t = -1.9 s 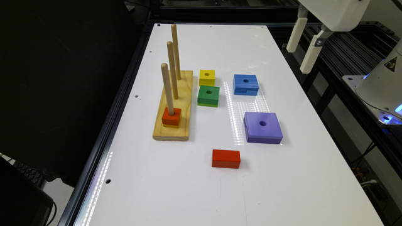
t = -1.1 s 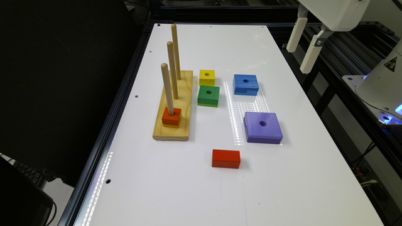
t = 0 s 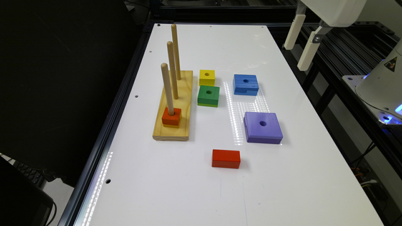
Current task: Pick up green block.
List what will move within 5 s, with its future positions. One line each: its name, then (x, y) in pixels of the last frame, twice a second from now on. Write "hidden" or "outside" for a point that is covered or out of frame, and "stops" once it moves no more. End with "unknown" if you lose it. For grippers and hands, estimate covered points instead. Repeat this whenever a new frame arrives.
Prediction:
gripper: (294, 58) (293, 57) (283, 57) (275, 60) (274, 59) (267, 59) (250, 61) (245, 58) (238, 58) (233, 57) (232, 56)

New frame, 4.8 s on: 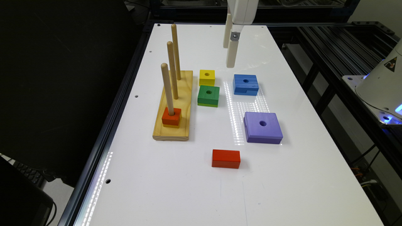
gripper: (232, 57) (231, 55) (231, 53) (231, 53) (232, 57) (230, 62) (227, 62) (226, 67) (223, 72) (223, 77) (221, 76)

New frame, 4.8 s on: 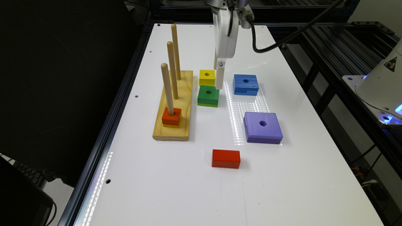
gripper: (222, 76) (215, 76) (213, 79) (213, 82) (213, 89) (212, 91) (212, 95) (212, 95) (212, 95) (211, 93) (212, 90)

